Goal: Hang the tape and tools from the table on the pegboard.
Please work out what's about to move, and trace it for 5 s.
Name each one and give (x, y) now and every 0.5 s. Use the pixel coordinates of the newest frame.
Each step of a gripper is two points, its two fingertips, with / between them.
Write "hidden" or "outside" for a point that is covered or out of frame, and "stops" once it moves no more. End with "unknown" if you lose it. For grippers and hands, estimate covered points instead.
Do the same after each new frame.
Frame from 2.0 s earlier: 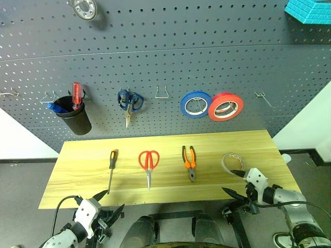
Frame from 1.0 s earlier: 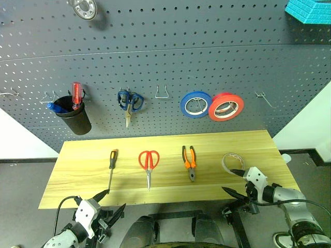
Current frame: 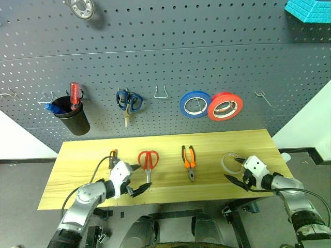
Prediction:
white tape roll: (233, 163) (230, 161) (232, 162) (243, 154) (271, 117) (262, 106) (254, 101) (249, 99) (243, 98) (238, 97) (235, 97)
orange and black pliers: (189, 163) (187, 162) (187, 162) (188, 162) (186, 162) (185, 162) (185, 162) (182, 160) (178, 159) (175, 158) (172, 158)
red scissors: (148, 166) (146, 166) (147, 166) (147, 166) (146, 166) (145, 166) (144, 166) (142, 166) (139, 166) (138, 167) (137, 167)
orange and black screwdriver: (111, 168) (109, 168) (109, 168) (110, 168) (109, 169) (107, 169) (107, 170) (104, 170) (102, 172) (100, 172) (98, 174)
left gripper: (141, 166)/(152, 183) (163, 165)/(171, 185) (164, 166)/(172, 186) (163, 164)/(171, 183) (161, 152)/(170, 171) (160, 151)/(169, 169) (147, 154)/(156, 172) (133, 157)/(142, 173) (133, 162)/(141, 181) (132, 166)/(140, 184) (132, 166)/(140, 184)
right gripper: (234, 159)/(224, 175) (233, 162)/(222, 176) (233, 166)/(225, 176) (240, 160)/(237, 165) (261, 124)/(259, 128) (249, 117)/(246, 123) (216, 141)/(211, 155) (186, 153)/(180, 167) (182, 158)/(172, 164) (179, 159)/(168, 163) (176, 160)/(170, 163)

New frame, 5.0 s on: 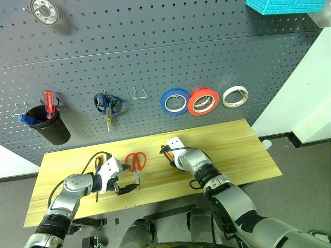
white tape roll: (235, 97) (236, 96) (234, 97) (227, 95) (228, 94) (237, 93) (241, 92) (245, 91) stops
orange and black pliers: (172, 158) (158, 134) (123, 58) (125, 55) (128, 62) (127, 56) (130, 57) (133, 58) (134, 61) (137, 69) (142, 74)
red scissors: (137, 167) (137, 166) (136, 165) (132, 166) (131, 166) (134, 164) (135, 162) (136, 161) stops
orange and black screwdriver: (98, 174) (99, 172) (98, 171) (94, 174) (93, 174) (96, 170) (97, 168) (98, 166) stops
left gripper: (132, 166)/(140, 184) (92, 153)/(107, 168) (66, 110)/(88, 122) (85, 110)/(105, 124) (85, 116)/(105, 131) (78, 129)/(99, 142) (79, 130)/(100, 143) (80, 130)/(101, 144) (81, 134)/(102, 147) (83, 140)/(104, 151) (91, 149)/(113, 158)
right gripper: (176, 160)/(170, 163) (162, 135)/(155, 144) (134, 63)/(120, 76) (131, 59)/(117, 68) (136, 67)/(122, 74) (134, 61)/(119, 69) (138, 62)/(123, 70) (142, 63)/(126, 70) (146, 62)/(129, 75) (153, 64)/(135, 85) (162, 72)/(144, 100)

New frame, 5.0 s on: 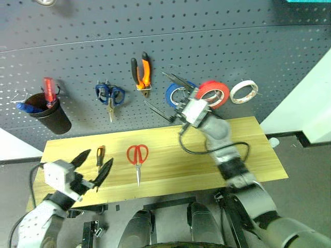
white tape roll: (244, 92) (247, 92) (249, 92) (251, 92) (249, 92) (249, 92) (253, 94) (251, 94) (247, 94) (243, 94) (246, 97)
orange and black pliers: (142, 74) (145, 74) (147, 73) (148, 72) (148, 72) (147, 72) (151, 73) (149, 73) (148, 74) (145, 76) (152, 78)
red scissors: (138, 161) (139, 160) (140, 159) (139, 158) (137, 157) (123, 146) (64, 88) (88, 98) (98, 101) (113, 104) (118, 102)
left gripper: (91, 149)/(113, 158) (106, 154)/(128, 160) (121, 159)/(142, 162) (129, 160)/(146, 161) (133, 162)/(140, 162) (120, 154)/(126, 154) (68, 99)/(79, 102) (85, 105)/(93, 110) (94, 107)/(101, 113) (91, 126)/(111, 135) (87, 160)/(106, 162)
right gripper: (162, 72)/(144, 100) (172, 100)/(161, 127) (181, 128)/(178, 154) (187, 140)/(185, 165) (188, 140)/(186, 165) (185, 139)/(183, 165) (179, 132)/(177, 158) (178, 127)/(175, 154) (178, 111)/(174, 144) (179, 122)/(176, 153) (177, 130)/(175, 161)

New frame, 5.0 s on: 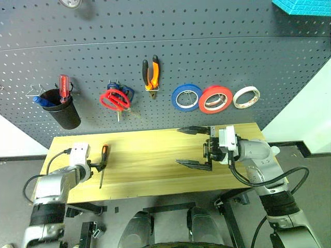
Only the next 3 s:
red scissors: (118, 102) (103, 104) (102, 104) (104, 104) (110, 105) (107, 102) (104, 105)
orange and black screwdriver: (103, 163) (100, 165) (101, 165) (65, 113) (22, 57) (21, 67) (46, 94)
left gripper: (87, 160)/(106, 162) (93, 158)/(111, 159) (98, 160)/(103, 161) (62, 112)/(70, 113) (14, 56)/(29, 56) (8, 59)/(24, 60) (9, 66)/(34, 71)
right gripper: (177, 130)/(175, 161) (180, 139)/(178, 168) (182, 140)/(180, 169) (179, 131)/(177, 161) (175, 108)/(169, 141) (173, 94)/(166, 127) (174, 94)/(167, 127)

